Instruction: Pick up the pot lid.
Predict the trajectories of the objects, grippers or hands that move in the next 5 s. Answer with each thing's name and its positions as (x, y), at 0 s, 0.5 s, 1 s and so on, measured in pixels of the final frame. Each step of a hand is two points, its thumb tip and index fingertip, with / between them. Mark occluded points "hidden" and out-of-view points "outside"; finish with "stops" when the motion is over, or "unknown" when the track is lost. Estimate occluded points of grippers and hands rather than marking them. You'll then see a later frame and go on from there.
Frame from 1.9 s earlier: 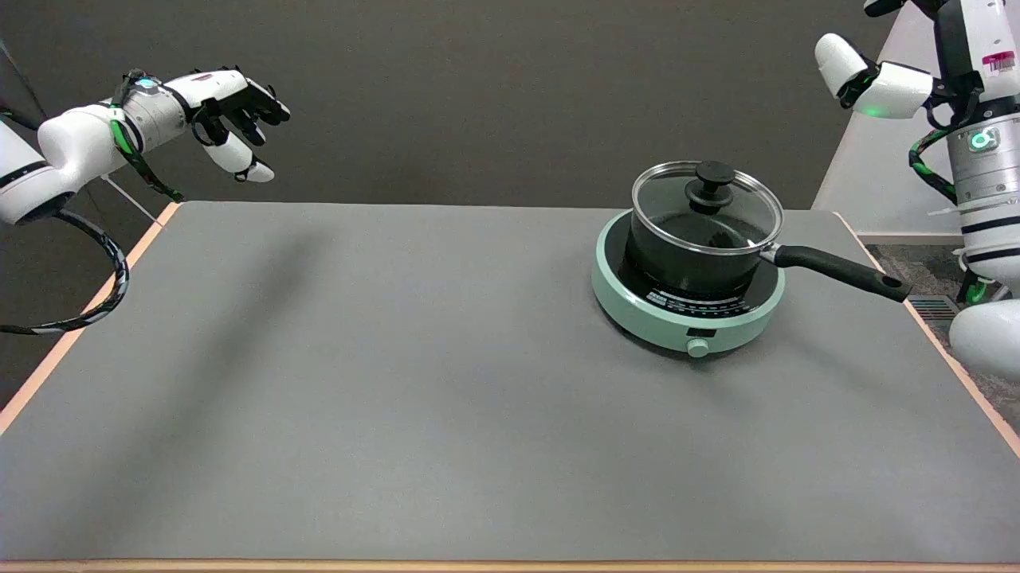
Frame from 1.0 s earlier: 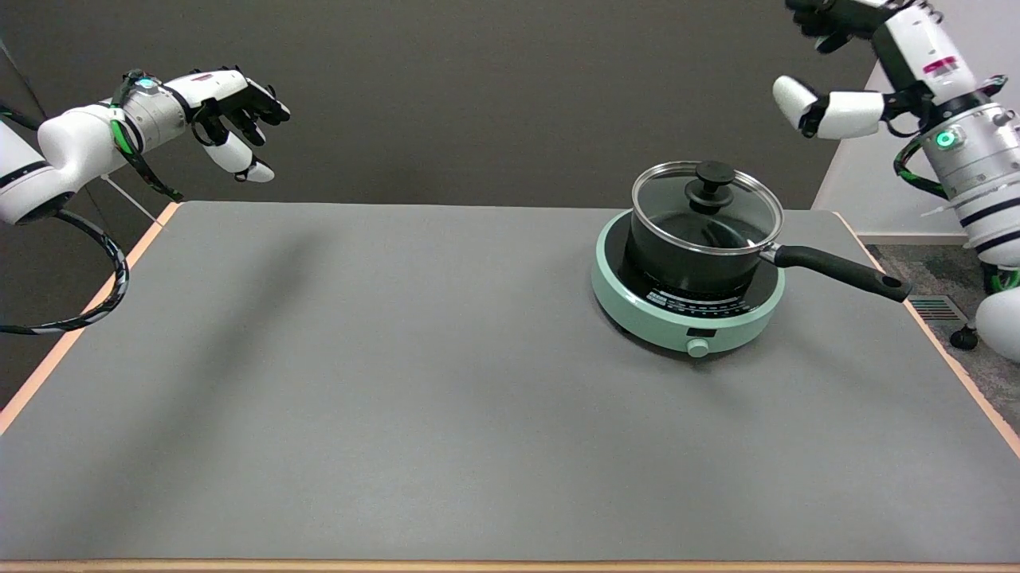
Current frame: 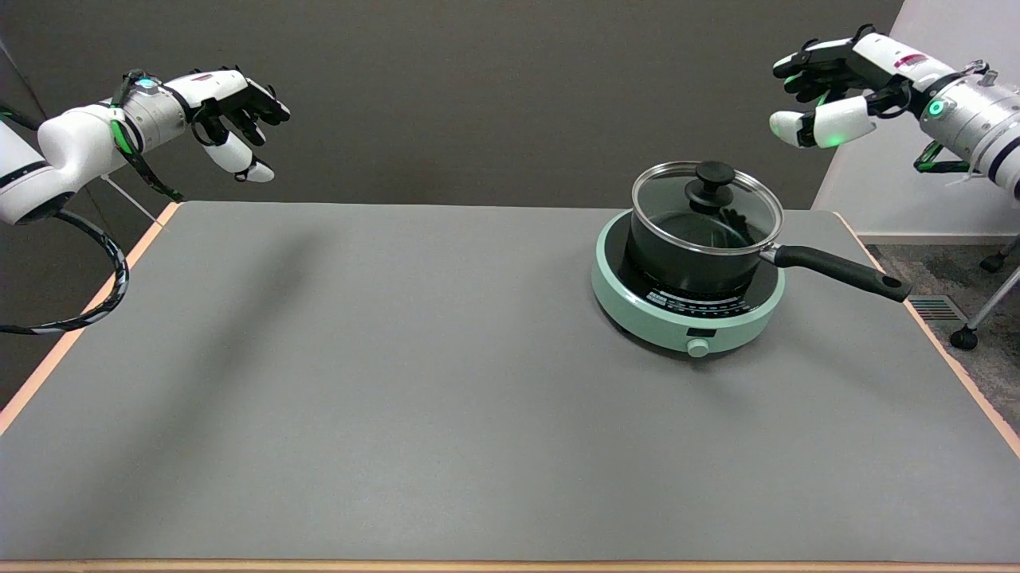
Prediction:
right robot hand: (773, 121)/(776, 70) (764, 108)/(768, 56) (727, 97)/(724, 45) (688, 103)/(676, 50) (684, 134)/(669, 79) (697, 164)/(680, 105) (709, 186)/(693, 127) (712, 178)/(698, 121) (704, 164)/(692, 111) (714, 178)/(701, 127) (725, 186)/(713, 142)

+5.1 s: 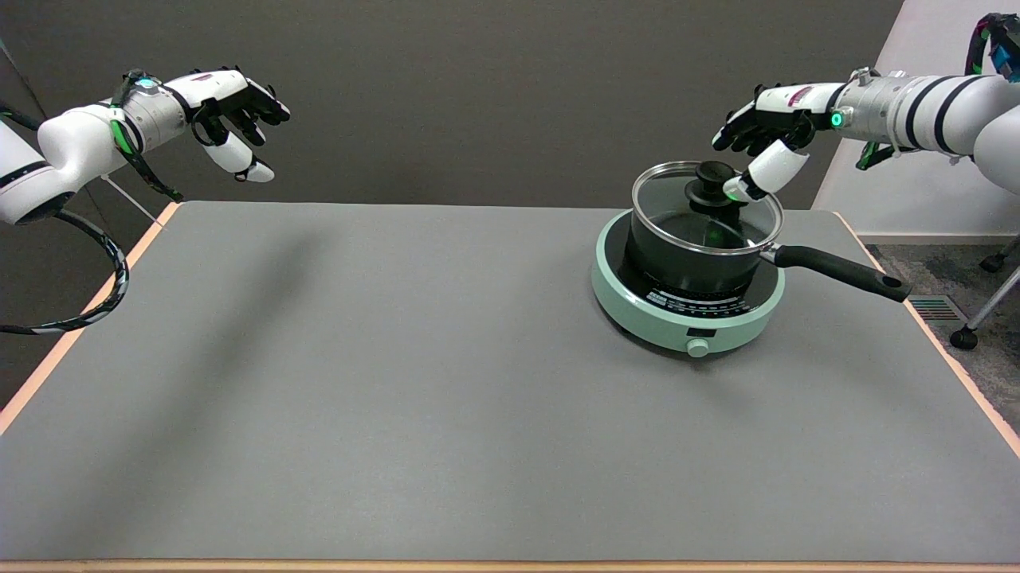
right robot hand: (727, 188)/(716, 145) (713, 180)/(699, 138) (701, 177)/(684, 136) (700, 192)/(682, 153) (708, 197)/(692, 159) (711, 198)/(696, 162) (711, 199)/(699, 169) (709, 197)/(698, 171) (706, 194)/(696, 172) stops

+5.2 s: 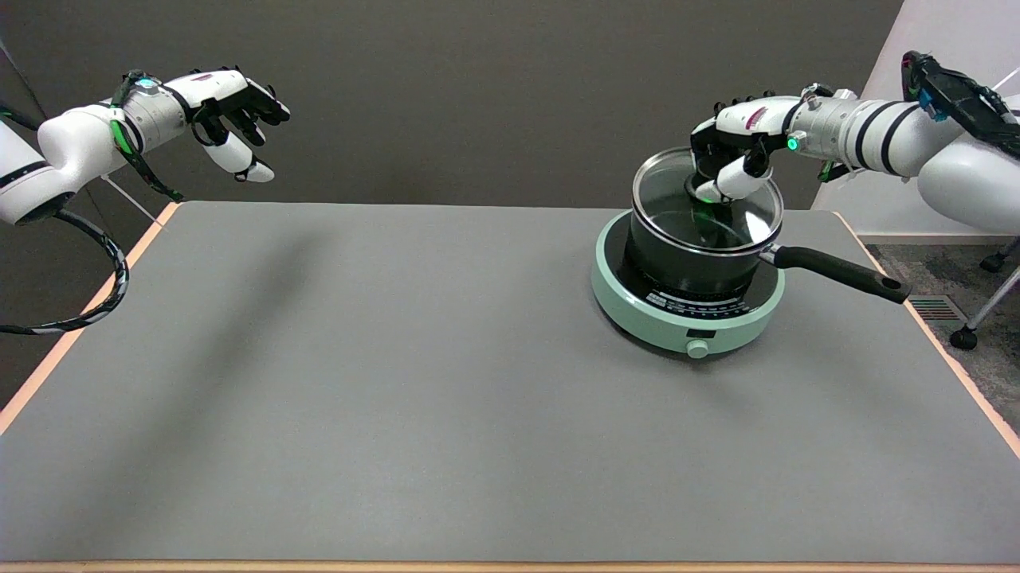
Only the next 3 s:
glass pot lid with black knob: (708, 199) (705, 186) (703, 172) (701, 159) (677, 144) (653, 128) (634, 116)
right robot hand: (698, 193)/(700, 170) (701, 186)/(695, 159) (704, 180)/(691, 147) (708, 174)/(687, 135) (690, 158)/(666, 121) (672, 143)/(645, 107) (658, 131)/(628, 96)

